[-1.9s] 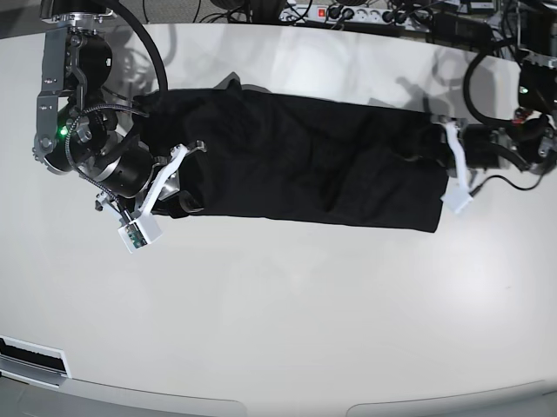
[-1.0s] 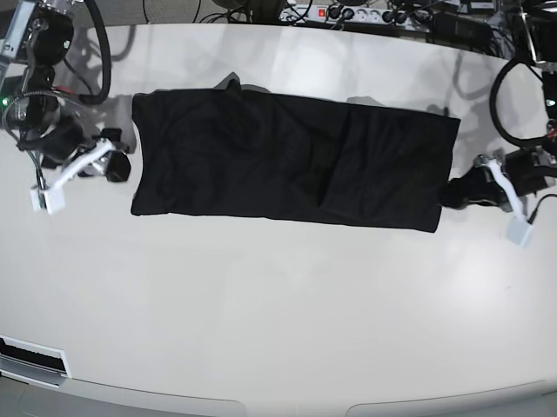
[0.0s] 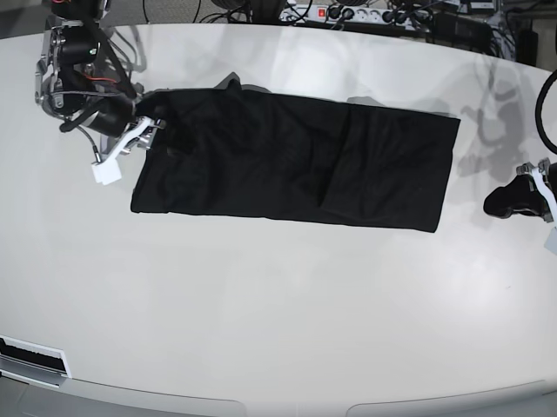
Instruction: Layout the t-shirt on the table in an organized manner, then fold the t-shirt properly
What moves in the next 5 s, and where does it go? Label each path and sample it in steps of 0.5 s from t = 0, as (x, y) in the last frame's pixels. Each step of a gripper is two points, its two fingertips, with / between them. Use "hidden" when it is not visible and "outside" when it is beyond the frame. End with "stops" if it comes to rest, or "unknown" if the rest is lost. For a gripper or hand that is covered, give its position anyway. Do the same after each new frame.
black t-shirt: (290, 159) (252, 172) (215, 186) (264, 180) (310, 168) (314, 158) (314, 158) (312, 161) (299, 186) (291, 201) (291, 201)
robot's left gripper: (497, 211)/(496, 211) (497, 211)/(496, 211) (498, 211)/(498, 211) (498, 210)/(498, 210) (498, 211)/(497, 211) (481, 202)/(481, 201) (399, 141)/(399, 141) (367, 115)/(367, 115) (368, 205)/(368, 205) (377, 271)/(377, 270) (348, 202)/(348, 202)
robot's right gripper: (192, 144)/(175, 143) (163, 165)/(160, 165) (112, 198)/(108, 200) (287, 181)/(283, 185) (404, 167)/(373, 204) (364, 240)/(339, 269) (257, 248)/(256, 249) (270, 197)/(269, 198) (233, 196)/(232, 197) (218, 186)/(213, 189) (235, 173)/(213, 185)

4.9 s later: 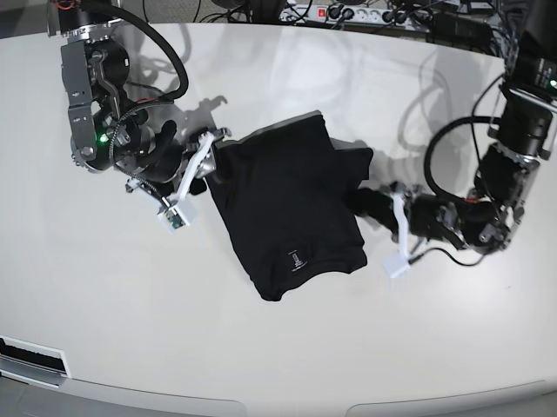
black t-shirt: (291, 201) (291, 201) (271, 199) (254, 197) (252, 197) (263, 197) stops
robot's left gripper: (359, 209)/(359, 209) (330, 199)/(330, 199) (359, 200)/(359, 200) (384, 204)/(384, 204) (412, 207)/(412, 206) (423, 204)/(422, 204) (419, 204)/(418, 204) (423, 172)/(423, 172) (437, 79)/(437, 79) outside outside
robot's right gripper: (237, 177)/(214, 190) (229, 174)/(209, 184) (209, 188)/(207, 189) (177, 184)/(175, 184) (168, 212)/(167, 212) (203, 156)/(202, 156) (218, 165)/(216, 165) (215, 127)/(214, 128) (200, 45)/(199, 46) outside outside

